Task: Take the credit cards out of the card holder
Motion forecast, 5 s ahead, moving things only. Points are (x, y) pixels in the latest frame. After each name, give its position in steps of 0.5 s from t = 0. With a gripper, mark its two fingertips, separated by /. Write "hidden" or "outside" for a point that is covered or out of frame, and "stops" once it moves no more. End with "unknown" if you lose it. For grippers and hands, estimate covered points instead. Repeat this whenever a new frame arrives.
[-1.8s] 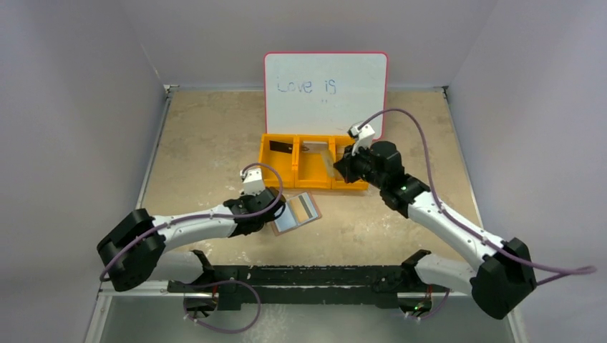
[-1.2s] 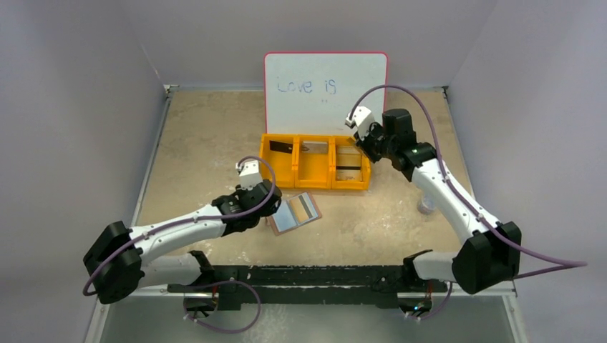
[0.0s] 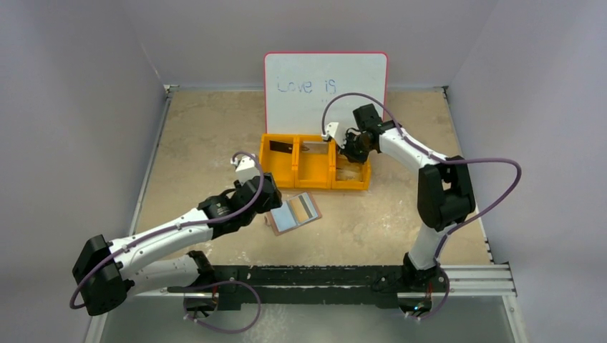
left gripper: (279, 201)/(273, 210) (289, 193)/(286, 206) (301, 196)/(295, 205) (299, 203)/(293, 211) (300, 202)/(294, 211) (299, 203)/(294, 210) (299, 203)/(294, 210) (299, 206)/(295, 213) stops
right gripper: (343, 153)/(351, 160) (336, 138)/(349, 149) (326, 188)/(332, 194) (316, 197)/(320, 202) (312, 199)/(316, 203) (311, 198)/(315, 202) (311, 195)/(315, 199) (310, 199)/(314, 203) (308, 206)/(312, 209) stops

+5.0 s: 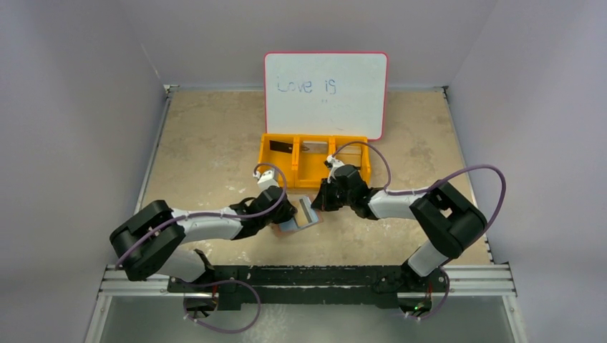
gold card with black stripe: (302, 213) (301, 214) (299, 215) (298, 216) (296, 217) (293, 217) (291, 216) (288, 215) stops
left gripper: (296, 209)/(292, 217) (295, 211)/(292, 218) (294, 212)/(290, 219) (291, 212)/(288, 220) (290, 213)/(286, 221) (287, 214)/(284, 221) (286, 214)/(282, 221) stops
right gripper: (311, 205)/(315, 208) (310, 205)/(314, 208) (309, 205)/(313, 207) (308, 204)/(312, 207) (299, 207)/(303, 210) (297, 205)/(301, 208) (297, 204)/(301, 207) (294, 205)/(298, 208) stops

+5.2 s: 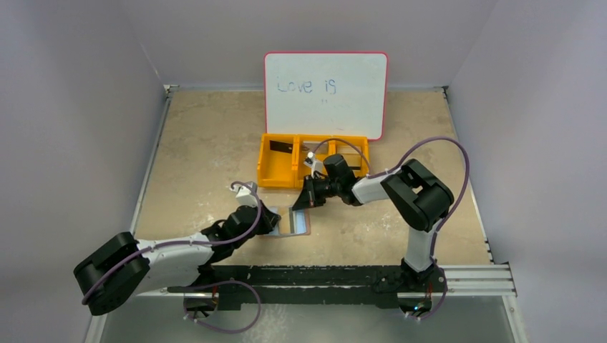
gold card with black stripe: (285, 221) (289, 218) (290, 217) (292, 217) (288, 217) (280, 217) (276, 210) (282, 200) (290, 193) (293, 188) (307, 172)
left gripper: (281, 217)/(277, 225) (278, 217)/(275, 225) (282, 214)/(278, 222) (286, 213)/(283, 219) (283, 213)/(280, 218) (274, 214)/(271, 219) (272, 207)/(270, 212) (277, 196)/(275, 201) (284, 189)/(282, 193) (286, 185)/(284, 190) (272, 178)/(279, 187)
right gripper: (292, 208)/(296, 209) (295, 204)/(299, 206) (296, 204)/(300, 206) (296, 203)/(300, 205) (297, 203)/(301, 205) (297, 204)/(301, 205) (295, 193)/(302, 196) (294, 187)/(302, 191) (294, 185)/(301, 190) (296, 184)/(299, 189) (312, 170)/(314, 174)

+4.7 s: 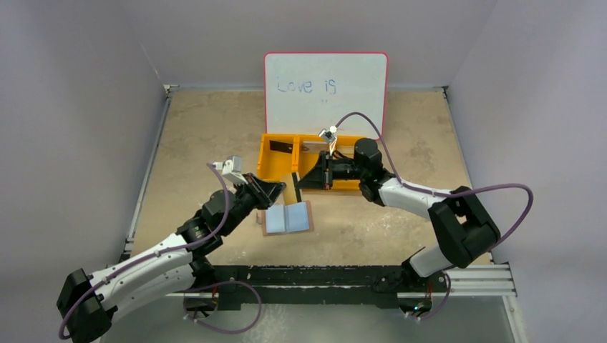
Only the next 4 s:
gold card with black stripe: (293, 188) (320, 159) (342, 149) (350, 155) (350, 160) (349, 163) stops
left gripper: (285, 184)/(283, 190) (260, 174)/(277, 184) (248, 170)/(270, 185) (245, 172)/(264, 188) (241, 173)/(260, 189) (239, 172)/(258, 188) (243, 170)/(259, 187) (229, 153)/(250, 178) (198, 140)/(226, 164)
right gripper: (297, 184)/(299, 188) (324, 158)/(326, 162) (342, 144)/(345, 149) (345, 147)/(350, 152) (342, 151)/(349, 157) (340, 143)/(352, 152) (340, 123)/(361, 139) (370, 133)/(373, 158) (383, 132)/(382, 158)

